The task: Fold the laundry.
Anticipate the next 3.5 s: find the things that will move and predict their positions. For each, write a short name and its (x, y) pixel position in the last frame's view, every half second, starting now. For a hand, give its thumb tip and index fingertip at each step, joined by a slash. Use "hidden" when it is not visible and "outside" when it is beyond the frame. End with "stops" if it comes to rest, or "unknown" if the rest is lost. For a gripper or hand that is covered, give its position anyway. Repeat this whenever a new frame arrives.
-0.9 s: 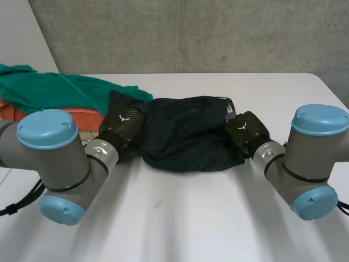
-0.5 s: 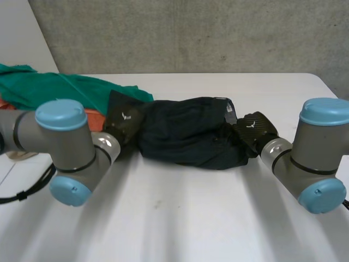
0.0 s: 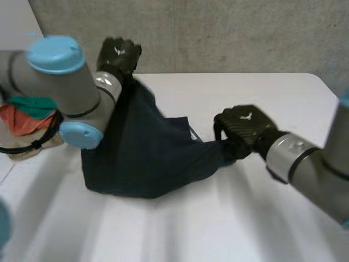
dark navy shorts: (150, 150) (150, 154) (148, 153) (149, 152) (172, 121) (187, 122) (199, 132) (211, 143)
left black-gloved robot hand: (131, 76)/(136, 64) (108, 107)/(115, 97) (109, 184)/(116, 169) (111, 183)/(117, 168) (97, 92)/(105, 83) (108, 98)/(116, 89) (127, 133)/(134, 121) (145, 168)/(151, 153)
right black-gloved robot hand: (226, 148)/(218, 139) (221, 147)/(215, 137) (218, 145)/(211, 135) (217, 146)/(210, 136) (274, 97)/(268, 82) (286, 108)/(280, 93) (284, 137)/(277, 123) (281, 166)/(274, 153)

